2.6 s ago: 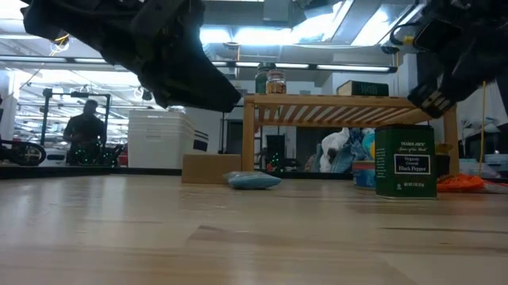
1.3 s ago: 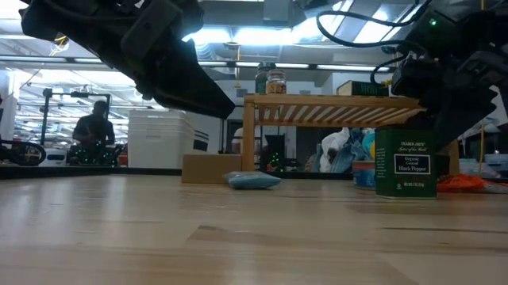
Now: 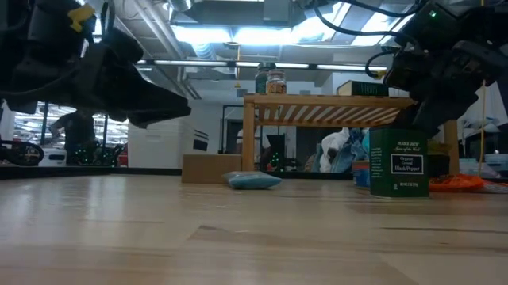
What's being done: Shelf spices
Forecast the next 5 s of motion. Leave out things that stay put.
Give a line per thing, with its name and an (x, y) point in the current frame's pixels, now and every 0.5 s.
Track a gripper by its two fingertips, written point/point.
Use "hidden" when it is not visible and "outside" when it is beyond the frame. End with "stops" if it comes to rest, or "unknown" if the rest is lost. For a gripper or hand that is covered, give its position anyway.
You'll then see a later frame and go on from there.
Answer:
robot's left gripper: (190, 111)/(186, 105) (185, 143)/(181, 138) (156, 192)/(150, 197) (181, 156)/(172, 164) (188, 104)/(172, 99) (188, 75)/(171, 66) (188, 79)/(171, 69) (188, 73)/(171, 61) (188, 75)/(171, 65) (186, 93)/(170, 81) (184, 105)/(168, 92)
robot's right gripper: (410, 135)/(397, 149) (410, 134)/(397, 148) (410, 134)/(397, 148) (409, 135)/(395, 148) (396, 135)/(383, 144) (404, 158)/(389, 164) (434, 162)/(410, 171) (459, 150)/(425, 157) (424, 148)/(405, 150) (430, 137)/(408, 143) (425, 136)/(404, 142)

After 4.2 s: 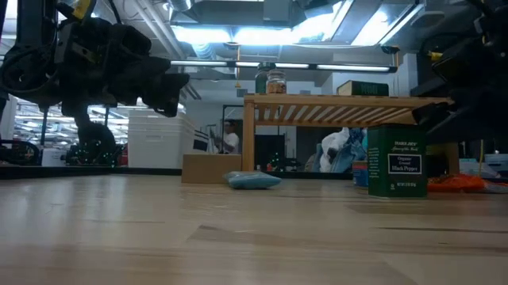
green black pepper tin: (397, 162) (396, 162) (396, 162) (396, 162) (396, 162) (396, 162) (396, 162) (396, 162) (395, 162) (395, 162) (385, 134)
robot's left gripper: (188, 79)/(171, 68) (186, 94)/(170, 81) (181, 117)/(165, 103) (177, 129)/(161, 116) (158, 164)/(143, 151) (145, 182)/(128, 172) stops
robot's right gripper: (422, 141)/(402, 144) (426, 133)/(405, 140) (426, 138)/(405, 144) (427, 140)/(406, 145) (427, 140)/(406, 146) (438, 150)/(410, 157) (432, 133)/(395, 147) (426, 138)/(383, 150) (399, 142)/(369, 151) (392, 143)/(372, 149) (383, 141)/(373, 144)

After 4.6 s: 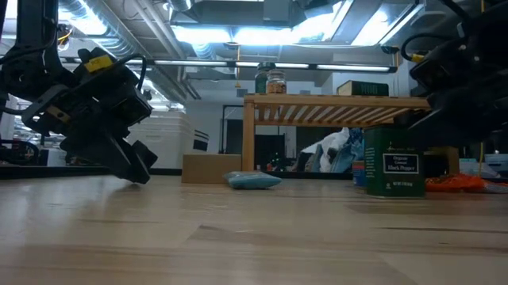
green black pepper tin: (395, 162) (383, 127) (371, 93) (358, 64) (338, 60) (318, 55) (306, 72) (299, 85) stops
robot's left gripper: (145, 181)/(128, 172) (145, 181)/(128, 172) (145, 181)/(128, 172) (195, 140)/(186, 127) (214, 114)/(204, 99) (211, 112)/(199, 97) (212, 112)/(199, 98) (211, 116)/(198, 102) (210, 123)/(199, 110) (211, 124)/(201, 110) (234, 93)/(226, 77)
robot's right gripper: (389, 143)/(372, 148) (381, 134)/(372, 138) (374, 99)/(364, 107) (358, 19)/(346, 32) outside (315, 32)/(315, 33) (305, 76)/(304, 78) (300, 81)/(300, 83) (298, 70)/(298, 73) (318, 47)/(317, 51) (351, 38)/(347, 45)

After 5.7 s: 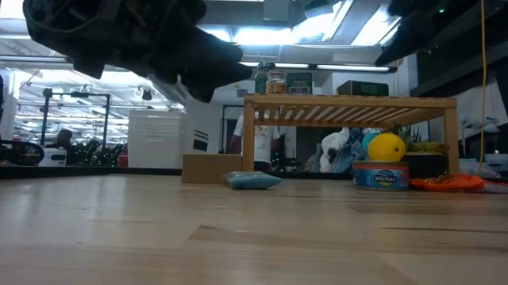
robot's left gripper: (250, 73)/(241, 59) (292, 32)/(292, 31) (312, 21)/(312, 21) (331, 42)/(331, 42) (323, 62)/(323, 62) (325, 65)/(325, 65) (328, 62)/(328, 62) (332, 78)/(332, 78) stops
robot's right gripper: (379, 64)/(378, 65) (402, 55)/(402, 56) (409, 61)/(409, 61) (399, 75)/(399, 75) (395, 79)/(395, 79) (389, 87)/(389, 87) (381, 90)/(381, 90) stops

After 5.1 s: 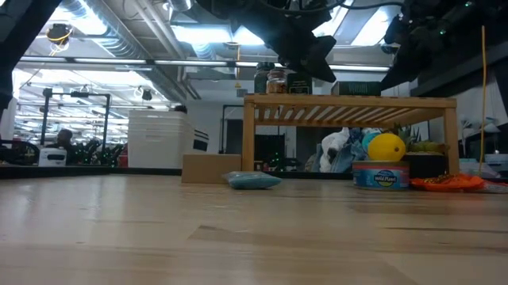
dark green spice box: (356, 89) (356, 89) (357, 89) (346, 90) (347, 90) (352, 74) (352, 76) (350, 76) stops
clear jar of brown spice: (277, 82) (276, 82) (268, 80) stops
robot's left gripper: (332, 80)/(332, 80) (330, 84)/(330, 84) (330, 95)/(330, 95) (328, 95)/(328, 95) (330, 95)/(330, 95) (340, 86)/(340, 86) (338, 87)/(338, 87) stops
robot's right gripper: (381, 89)/(381, 89) (380, 86)/(380, 86) (380, 89)/(380, 89) (368, 95)/(368, 95) (366, 94)/(366, 94) (367, 65)/(367, 65) (367, 68)/(367, 68) (365, 66)/(365, 66) (365, 66)/(365, 66) (363, 63)/(363, 63) (359, 63)/(359, 63)

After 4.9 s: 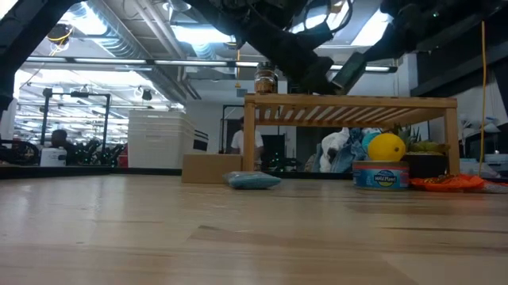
robot's left gripper: (338, 89)/(338, 89) (337, 91)/(337, 91) (338, 90)/(338, 90) (338, 89)/(338, 89) (339, 88)/(339, 88) (338, 89)/(338, 89) (340, 87)/(340, 87) (345, 81)/(345, 81) (344, 81)/(344, 81) (341, 83)/(341, 83) (333, 89)/(333, 89)
robot's right gripper: (360, 61)/(360, 61) (352, 58)/(352, 58) (352, 59)/(352, 59) (352, 59)/(352, 59) (352, 60)/(352, 60) (352, 58)/(352, 58) (353, 60)/(353, 60) (353, 79)/(353, 79) (350, 79)/(350, 79) (351, 67)/(351, 67) (350, 51)/(350, 51)

